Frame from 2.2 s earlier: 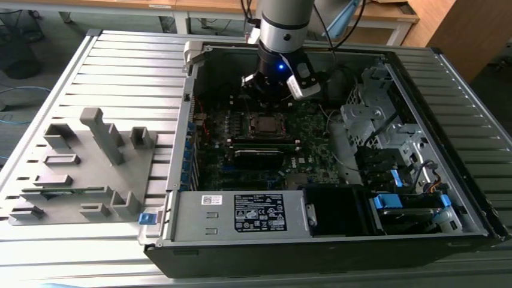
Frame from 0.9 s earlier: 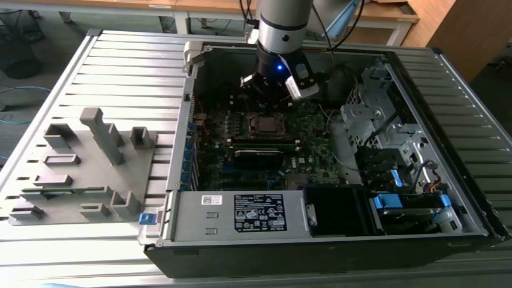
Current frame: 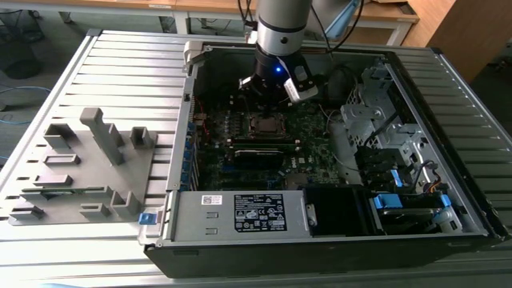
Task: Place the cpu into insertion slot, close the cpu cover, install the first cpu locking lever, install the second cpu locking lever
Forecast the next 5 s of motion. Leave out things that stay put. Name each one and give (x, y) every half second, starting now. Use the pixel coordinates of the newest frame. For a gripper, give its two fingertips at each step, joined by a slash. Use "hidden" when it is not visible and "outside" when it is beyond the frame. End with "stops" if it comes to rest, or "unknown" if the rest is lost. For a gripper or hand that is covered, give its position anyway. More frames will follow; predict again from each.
gripper: (269, 116)/(268, 116) (266, 117)/(266, 117) (265, 118)/(265, 118) (264, 119)/(263, 119) (262, 120)/(261, 120) (261, 121)/(260, 121) (260, 122)/(259, 122) stops

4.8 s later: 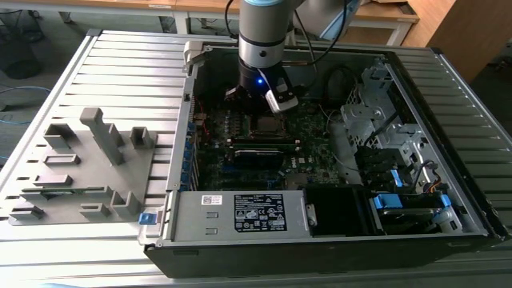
gripper: (257, 125)/(257, 125) (257, 126)/(257, 126) (257, 126)/(257, 126) (257, 126)/(256, 126) (257, 126)/(257, 126) (257, 124)/(257, 124) (257, 121)/(257, 121) (257, 118)/(257, 118) (257, 118)/(257, 118) (260, 118)/(260, 118) (266, 118)/(266, 118)

